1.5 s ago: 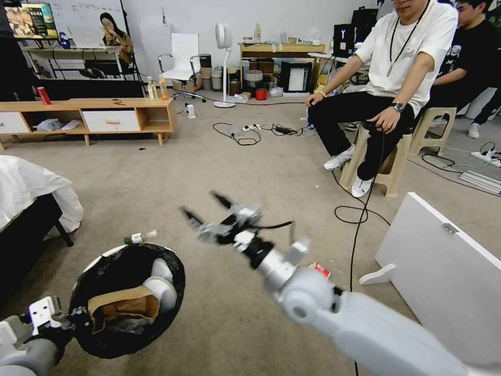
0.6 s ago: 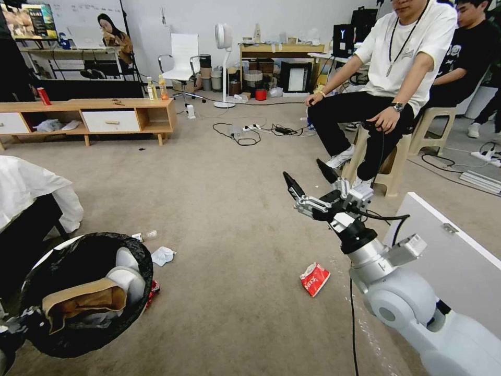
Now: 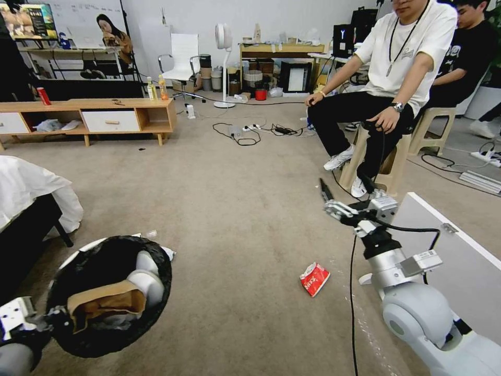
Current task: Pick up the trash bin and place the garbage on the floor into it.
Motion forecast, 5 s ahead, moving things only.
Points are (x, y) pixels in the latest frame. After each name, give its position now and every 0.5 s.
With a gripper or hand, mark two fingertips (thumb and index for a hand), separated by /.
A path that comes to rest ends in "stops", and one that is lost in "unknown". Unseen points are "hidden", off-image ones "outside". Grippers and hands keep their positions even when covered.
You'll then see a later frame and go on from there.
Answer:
trash bin with black liner: (110, 296) (115, 302) (121, 307) (125, 312) (126, 314) (125, 316) stops
crushed red and white paper cup: (315, 279) (314, 279) (313, 278) (305, 277) (271, 272) (255, 270) (254, 270) (251, 270) (247, 272) (247, 278) (246, 287)
hand on the left: (312, 104)/(306, 106) (311, 104)/(305, 105) (310, 103)/(303, 105) (300, 102)/(293, 104) (251, 101)/(245, 102) (227, 100)/(222, 102) (225, 100)/(218, 102) (220, 100)/(213, 102) (214, 101)/(207, 103) (213, 102)/(207, 105) (210, 104)/(204, 106)
hand on the right: (367, 121)/(376, 128) (375, 123)/(386, 131) (383, 125)/(396, 135) (380, 126)/(394, 136) (331, 119)/(343, 128) (307, 118)/(319, 126) (304, 119)/(316, 127) (300, 118)/(311, 126) (294, 118)/(305, 126) (295, 120)/(306, 128) (294, 122)/(306, 130)
robot's left gripper: (69, 305)/(70, 304) (76, 315)/(77, 315) (82, 316)/(83, 316) (83, 317)/(84, 317) (84, 320)/(85, 319) (83, 322)/(83, 322) stops
robot's right gripper: (367, 177)/(329, 182) (397, 191)/(357, 188) (391, 199)/(352, 197) (388, 202)/(349, 200) (386, 201)/(347, 200) (377, 203)/(340, 203) (372, 204)/(335, 205) (371, 206)/(334, 207) stops

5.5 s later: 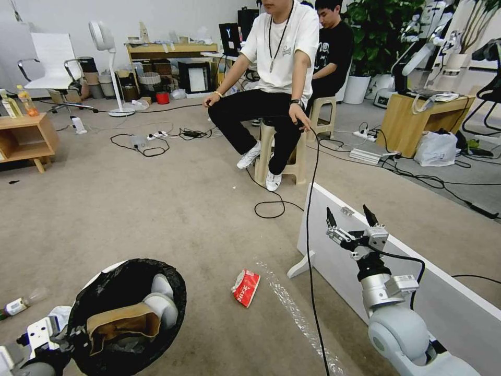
trash bin with black liner: (127, 320) (127, 320) (126, 320) (125, 320) (125, 320) (125, 320) (125, 320) (127, 320) (129, 321) (134, 330) (138, 334)
crushed red and white paper cup: (246, 287) (246, 287) (246, 298) (245, 307) stops
hand on the right: (294, 122)/(306, 132) (294, 122)/(306, 132) (297, 126)/(310, 133) (298, 129)/(313, 135) (308, 126)/(322, 131) (321, 121)/(334, 125) (333, 118)/(345, 121) (343, 118)/(357, 122) (351, 119)/(365, 122) stops
robot's left gripper: (84, 324)/(85, 323) (84, 324)/(85, 324) (83, 324)/(84, 324) (83, 324)/(84, 324) (83, 324)/(83, 323) (82, 324)/(83, 323) (83, 323)/(83, 322) (83, 323)/(84, 322) (85, 323)/(86, 323) (97, 335)/(98, 334) (97, 337)/(97, 337)
robot's right gripper: (364, 209)/(328, 211) (364, 210)/(328, 212) (363, 210)/(328, 212) (363, 210)/(327, 213) (362, 211)/(327, 213) (362, 210)/(327, 213) (361, 211)/(326, 213) (339, 220)/(308, 214) (310, 268)/(281, 256) (303, 292)/(274, 282) (292, 300)/(265, 289)

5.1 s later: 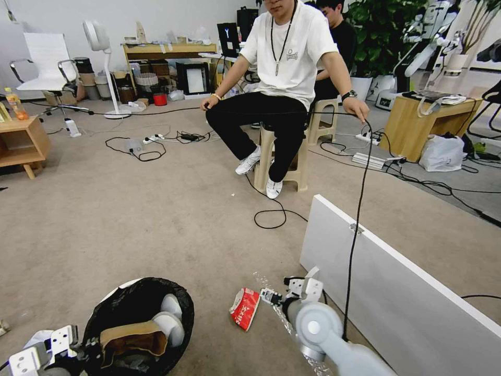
trash bin with black liner: (138, 334) (138, 336) (138, 338) (138, 339) (138, 340) (137, 342) (137, 344) stops
crushed red and white paper cup: (245, 309) (245, 309) (245, 309) (245, 309) (245, 309) (245, 309) (245, 309) (244, 309) (243, 310) (244, 311) (253, 299)
hand on the right: (351, 115)/(365, 124) (345, 118)/(353, 124) (341, 119)/(347, 126) (337, 119)/(344, 127) (336, 118)/(347, 127) (340, 116)/(353, 124) (341, 116)/(354, 124) (339, 119)/(347, 125) (333, 122)/(343, 125) (333, 123)/(343, 125) (329, 123)/(341, 126)
robot's left gripper: (97, 336)/(98, 336) (97, 340)/(98, 339) (95, 345)/(96, 344) (97, 346)/(98, 346) (97, 348)/(98, 347) (95, 351)/(96, 351) (96, 354)/(97, 354) (96, 355)/(97, 354) (98, 354)/(99, 354) (99, 355)/(100, 355) (97, 361)/(98, 360)
robot's right gripper: (288, 304)/(261, 292) (272, 308)/(247, 297) (262, 301)/(238, 291) (260, 300)/(237, 291) (250, 306)/(227, 298) (247, 304)/(224, 297) (246, 303)/(224, 296) (249, 307)/(230, 301) (244, 308)/(237, 307) (241, 310)/(241, 310) (252, 301)/(252, 301)

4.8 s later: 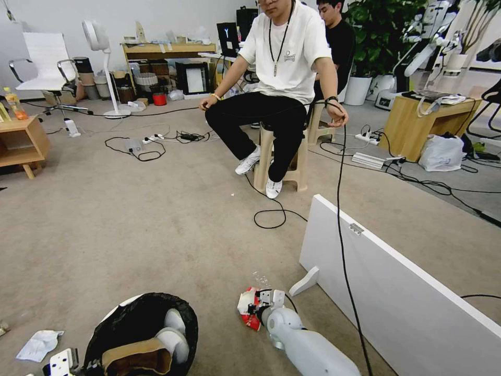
trash bin with black liner: (140, 346) (137, 348) (139, 343) (139, 338) (140, 334) (137, 326) (136, 320) (137, 319) (138, 321) stops
crushed red and white paper cup: (250, 309) (258, 284) (267, 248) (211, 245) (157, 251) (135, 288) (133, 306) (147, 305) (159, 306) (153, 315) (154, 318)
hand on the right: (330, 123)/(342, 125) (327, 124)/(340, 126) (326, 124)/(339, 126) (325, 122)/(336, 124) (316, 122)/(326, 124) (297, 125)/(299, 131) (292, 126)/(294, 133) (292, 126)/(296, 134) (291, 124)/(296, 134) (290, 125)/(294, 135) (286, 125)/(290, 136)
robot's left gripper: (99, 358)/(100, 358) (94, 362)/(95, 361) (96, 354)/(97, 354) (97, 349)/(98, 349) (99, 339)/(100, 339) (96, 331)/(97, 331) (92, 321)/(93, 321) (95, 321)/(96, 321) (96, 322)/(97, 322) stops
robot's right gripper: (250, 306)/(250, 306) (257, 284)/(257, 283) (267, 248)/(267, 248) (228, 220)/(228, 220) (166, 257)/(166, 257) (142, 297)/(142, 297) (138, 316)/(138, 316) (153, 309)/(153, 310) (167, 311)/(167, 311) (170, 307)/(157, 314) (177, 292)/(144, 306)

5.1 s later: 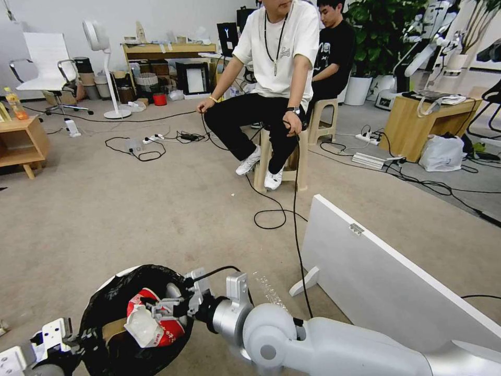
trash bin with black liner: (137, 324) (135, 326) (135, 329) (136, 331) (139, 330) (143, 330) stops
crushed red and white paper cup: (154, 319) (153, 323) (151, 328) (152, 330) (153, 336) (156, 344) (158, 352) stops
hand on the left: (204, 111)/(197, 112) (203, 112)/(197, 113) (203, 112)/(196, 113) (203, 112)/(196, 113) (203, 112)/(196, 113) (203, 112)/(196, 113) (203, 112)/(196, 113) (224, 111)/(218, 112) (246, 111)/(240, 112) (274, 110)/(268, 112) (309, 112)/(303, 114)
hand on the right: (285, 125)/(289, 136) (283, 125)/(287, 137) (283, 125)/(287, 137) (283, 125)/(287, 137) (283, 125)/(287, 137) (283, 125)/(287, 137) (283, 125)/(287, 137) (305, 127)/(308, 139) (327, 129)/(330, 141) (357, 132)/(359, 144) (400, 139)/(401, 151)
robot's left gripper: (96, 326)/(96, 325) (94, 328)/(95, 327) (94, 332)/(95, 332) (89, 339)/(90, 338) (95, 336)/(96, 335) (102, 334)/(103, 333) (105, 333)/(106, 333) (105, 334)/(106, 333) (103, 335)/(104, 335) stops
robot's right gripper: (178, 287)/(143, 301) (195, 228)/(161, 236) (288, 147)/(256, 147) (362, 129)/(327, 127) (425, 162)/(379, 160) (381, 229)/(338, 229) (367, 237)/(326, 238) (363, 238)/(323, 238) (362, 237)/(323, 237) stops

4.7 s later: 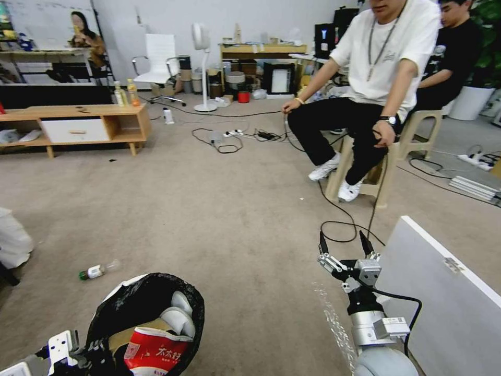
trash bin with black liner: (145, 331) (144, 331) (142, 331) (140, 331) (140, 331) (138, 332) stops
crushed red and white paper cup: (157, 354) (155, 354) (154, 354) (152, 355) (151, 355) (150, 355) stops
hand on the left: (289, 110)/(283, 112) (322, 113)/(316, 115) (359, 117)/(352, 118) (406, 122)/(400, 123) (445, 129)/(438, 128) outside outside outside outside outside outside
hand on the right: (374, 134)/(376, 146) (418, 142)/(418, 155) (452, 148)/(452, 161) outside outside outside outside outside outside outside outside
robot's left gripper: (102, 337)/(103, 336) (100, 338)/(101, 337) (99, 338)/(100, 338) (98, 338)/(98, 338) (97, 338)/(98, 338) (95, 340)/(96, 339) stops
robot's right gripper: (361, 235)/(321, 236) (358, 233)/(319, 233) (354, 232)/(316, 233) (352, 232)/(314, 233) (352, 233)/(314, 233) (352, 235)/(314, 235) (353, 235)/(316, 235) (353, 235)/(316, 237) (352, 236)/(315, 238) stops

